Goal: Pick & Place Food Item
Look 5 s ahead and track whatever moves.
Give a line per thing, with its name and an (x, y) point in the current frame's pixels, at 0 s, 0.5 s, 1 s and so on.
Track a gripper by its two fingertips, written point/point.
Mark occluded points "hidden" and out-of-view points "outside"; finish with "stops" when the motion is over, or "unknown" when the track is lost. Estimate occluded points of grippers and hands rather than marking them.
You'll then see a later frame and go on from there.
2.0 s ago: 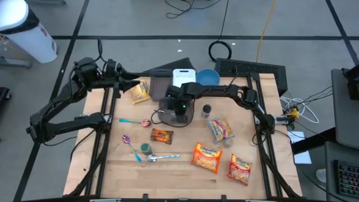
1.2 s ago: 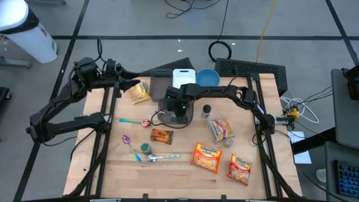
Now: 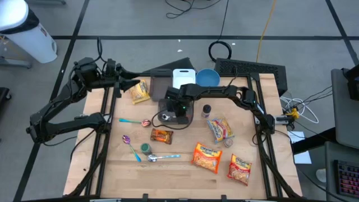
robot's left gripper: (139, 75)/(140, 81) (139, 74)/(140, 80) (139, 74)/(140, 79) (139, 74)/(140, 79) (139, 74)/(140, 80) (139, 74)/(139, 76) (138, 72)/(139, 74) (138, 72)/(139, 74) (138, 72)/(139, 74) (137, 68)/(138, 70) (137, 68)/(138, 69)
robot's right gripper: (177, 117)/(177, 114) (175, 117)/(175, 113) (173, 115)/(173, 112) (161, 95)/(162, 92) (170, 78)/(170, 77) (197, 82)/(197, 82) (213, 83)/(213, 83) (211, 87)/(212, 86) stops

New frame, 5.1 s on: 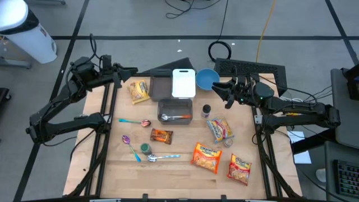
robot's left gripper: (137, 68)/(138, 69) (138, 70)/(138, 72) (138, 71)/(139, 73) (139, 74)/(139, 77) (139, 76)/(139, 80) (140, 73)/(140, 78) (152, 76)/(151, 80) (152, 75)/(151, 79) stops
robot's right gripper: (212, 87)/(213, 84) (211, 87)/(212, 84) (212, 87)/(212, 84) (211, 88)/(213, 83) (211, 89)/(212, 83) (208, 94)/(209, 88) (199, 92)/(203, 84) (206, 102)/(211, 93) (210, 113)/(214, 106) (211, 116)/(215, 109) (206, 116)/(211, 109)

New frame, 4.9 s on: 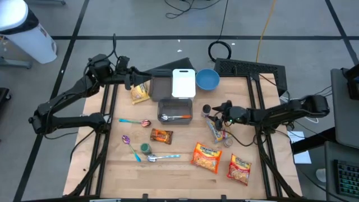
spice bottle with black cap: (206, 111) (206, 111) (206, 111) (204, 112) (203, 111) (202, 109) (200, 108) (195, 107) (190, 106) stops
robot's left gripper: (152, 75)/(151, 77) (152, 75)/(151, 77) (152, 75)/(151, 77) (152, 75)/(151, 78) (152, 75)/(151, 78) (152, 75)/(151, 78) (152, 75)/(151, 77) (158, 79)/(159, 83) (175, 86)/(175, 92) (188, 95)/(188, 101) (189, 99)/(189, 104)
robot's right gripper: (207, 116)/(212, 109) (203, 117)/(208, 110) (199, 114)/(204, 108) (200, 117)/(205, 111) (202, 116)/(205, 112) (201, 115)/(203, 111) (195, 112)/(197, 107) (191, 108)/(191, 103) (189, 114)/(188, 110) stops

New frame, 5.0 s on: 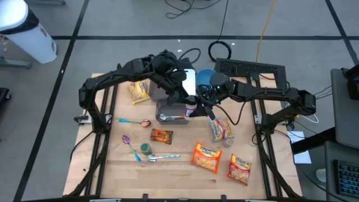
spice bottle with black cap: (190, 108) (191, 108) (191, 109) (189, 108) (188, 105) (188, 104) (189, 104) (189, 104) (189, 103) (189, 102) (188, 96)
robot's left gripper: (189, 99)/(189, 104) (192, 98)/(192, 104) (192, 100)/(191, 106) (193, 97)/(193, 106) (193, 93)/(194, 102) (192, 91)/(193, 100) (193, 92)/(194, 100) (195, 92)/(196, 98) (195, 92)/(195, 98) (195, 92)/(195, 98) (194, 87)/(194, 93)
robot's right gripper: (189, 115)/(187, 111) (188, 113)/(187, 109) (188, 113)/(187, 109) (187, 112)/(186, 108) (187, 111)/(185, 107) (186, 111)/(185, 107) (187, 111)/(185, 107) (187, 112)/(185, 107) (187, 112)/(185, 107) (187, 111)/(185, 104) (189, 107)/(187, 99)

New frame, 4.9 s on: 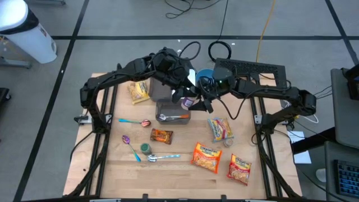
spice bottle with black cap: (189, 99) (183, 85) (167, 66) (165, 66) (163, 71) (160, 77) (158, 82) (151, 82) (150, 79) (155, 75) (157, 74)
robot's left gripper: (195, 88)/(195, 95) (186, 74)/(186, 81) (168, 55)/(170, 61) (167, 55)/(169, 61) (177, 64)/(178, 68) (175, 69)/(176, 73) (155, 71)/(156, 75) (146, 73)/(148, 78) (146, 67)/(149, 72) (154, 66)/(158, 70) (157, 65)/(161, 69)
robot's right gripper: (188, 108)/(186, 100) (193, 101)/(192, 93) (195, 98)/(197, 90) (200, 98)/(202, 93) (203, 97)/(205, 93) (203, 97)/(205, 93) (204, 91)/(208, 87) (204, 88)/(209, 86) (202, 92)/(206, 90) stops

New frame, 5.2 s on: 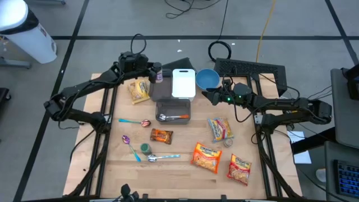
spice bottle with black cap: (158, 73) (156, 71) (160, 73) (164, 75) (164, 75) (165, 75) (166, 76) stops
robot's left gripper: (156, 64)/(161, 68) (154, 62)/(159, 66) (159, 63)/(163, 67) (159, 63)/(164, 67) (161, 63)/(167, 67) (165, 66)/(170, 68) (165, 68)/(171, 70) (164, 66)/(170, 68) (165, 67)/(171, 69) (164, 66)/(172, 69) (166, 63)/(173, 67)

